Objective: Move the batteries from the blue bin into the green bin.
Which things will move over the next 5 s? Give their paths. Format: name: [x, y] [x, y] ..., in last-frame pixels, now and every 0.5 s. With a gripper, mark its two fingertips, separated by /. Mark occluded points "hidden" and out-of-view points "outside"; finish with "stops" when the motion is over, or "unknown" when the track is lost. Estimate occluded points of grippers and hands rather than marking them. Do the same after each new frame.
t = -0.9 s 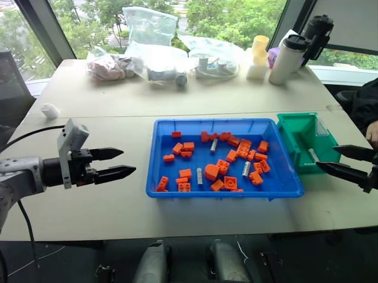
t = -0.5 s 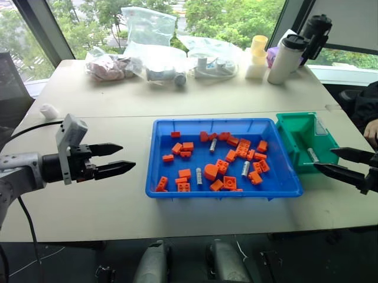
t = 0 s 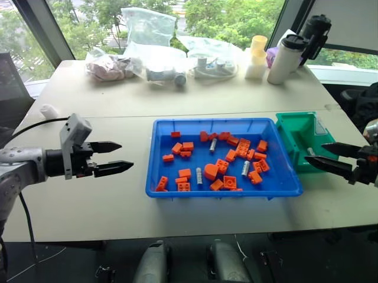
silver battery: [200, 176] [199, 176] [199, 174] [198, 174] [197, 168] hidden hidden [308, 143] [292, 149] hidden [300, 153]
silver battery: [214, 145] [214, 145] [214, 144] hidden hidden hidden [216, 143] [214, 143] [206, 142] [211, 143] [214, 143]
rounded orange brick: [211, 172] [211, 172] [211, 171] [211, 171] hidden hidden [244, 157] [241, 156] [233, 154] [238, 156] [240, 156]
square orange brick: [230, 183] [231, 183] [231, 181] [230, 181] [241, 182] [247, 184] [247, 184] [244, 182] [237, 180] [242, 182] [244, 182]
left gripper: [122, 146]/[133, 164] [151, 149]/[157, 176] [154, 149]/[162, 175] [158, 144]/[168, 169] [159, 141]/[170, 166] [171, 126]/[183, 149] [189, 115]/[201, 139] [201, 113]/[212, 139] [176, 111]/[187, 134] [153, 119]/[166, 142] [149, 126]/[162, 149]
right gripper: [321, 145]/[304, 157] [218, 145]/[208, 164] [206, 158]/[195, 175] [199, 163]/[190, 181] [197, 164]/[193, 173] [246, 121]/[243, 125] [294, 109]/[290, 112] [317, 126]/[307, 133] [284, 91]/[256, 100] [235, 124]/[214, 131] [214, 140]/[204, 143]

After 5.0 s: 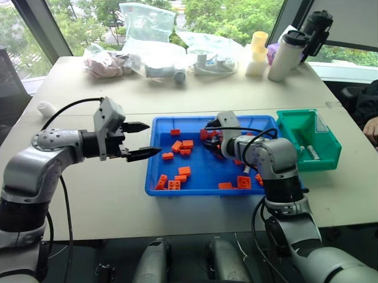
silver battery: [214, 143] [214, 107] [309, 120] [307, 126] [304, 133] [300, 135] [300, 135] [300, 135] hidden hidden [300, 135]
silver battery: [248, 166] [250, 167] [245, 166] [247, 167] [249, 167] [248, 166] [249, 166] [249, 157] [267, 133] [290, 146] [304, 154]
rounded orange brick: [240, 156] [243, 157] [238, 156] [240, 156] [242, 157] [241, 156] [241, 156] [236, 156] [235, 156] stops
left gripper: [149, 126]/[162, 149] [158, 124]/[170, 147] [201, 124]/[211, 149] [194, 126]/[204, 151] [188, 127]/[197, 152] [183, 131]/[193, 156] [183, 130]/[193, 154] [185, 130]/[195, 154] [198, 123]/[208, 147] [214, 122]/[221, 149] [221, 121]/[227, 149]
right gripper: [214, 140]/[204, 143] [216, 106]/[211, 110] [312, 120]/[307, 123] [293, 131]/[283, 138] [273, 143]/[259, 153] [257, 155]/[240, 167] [253, 156]/[234, 170] [253, 152]/[243, 160] [270, 129]/[265, 134] [297, 128]/[291, 130] [317, 119]/[308, 121]

